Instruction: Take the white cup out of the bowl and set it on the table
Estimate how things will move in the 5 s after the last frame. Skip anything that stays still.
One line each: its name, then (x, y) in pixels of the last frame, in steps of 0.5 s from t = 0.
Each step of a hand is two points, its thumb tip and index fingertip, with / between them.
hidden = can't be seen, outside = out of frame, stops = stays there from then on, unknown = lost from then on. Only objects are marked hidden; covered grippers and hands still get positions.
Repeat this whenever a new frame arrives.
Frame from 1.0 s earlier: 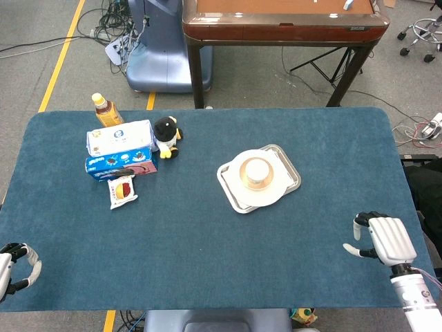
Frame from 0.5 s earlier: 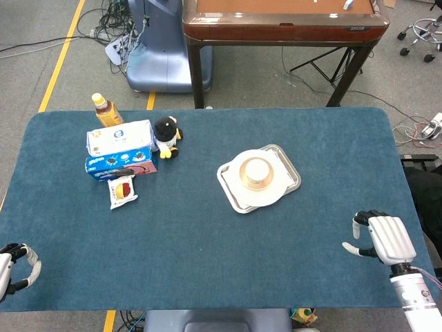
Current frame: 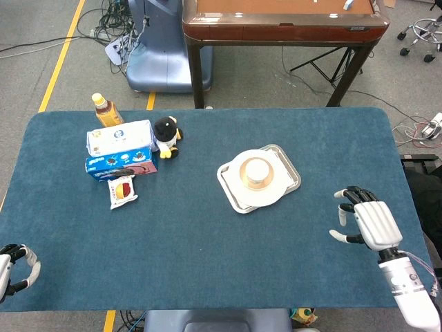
left robot hand: (39, 263)/(31, 265) (39, 263)/(31, 265) (37, 262)/(29, 265) (36, 262)/(28, 264) (34, 262)/(27, 265) (32, 263)/(26, 265) stops
right robot hand: (330, 232)/(343, 224) (310, 207)/(319, 199) (285, 192)/(287, 181) (273, 187)/(272, 173) (271, 186)/(269, 171) (267, 187)/(264, 171) (261, 187)/(259, 172) (260, 183)/(260, 176) stops

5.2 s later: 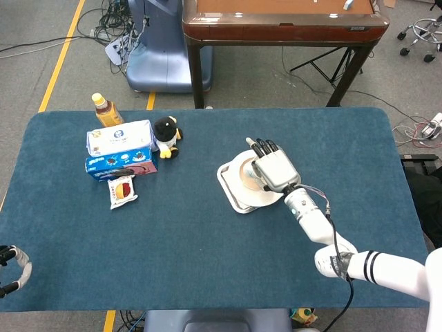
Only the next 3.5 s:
white cup: (257, 169) (254, 195) (257, 215) (256, 226) (253, 229) stops
right robot hand: (258, 179)/(259, 176) (254, 205)/(253, 200) (257, 225)/(253, 221) (257, 237)/(252, 233) (255, 242)/(248, 235) (256, 240)/(250, 228) (281, 221)/(280, 208) (330, 229)/(335, 217)

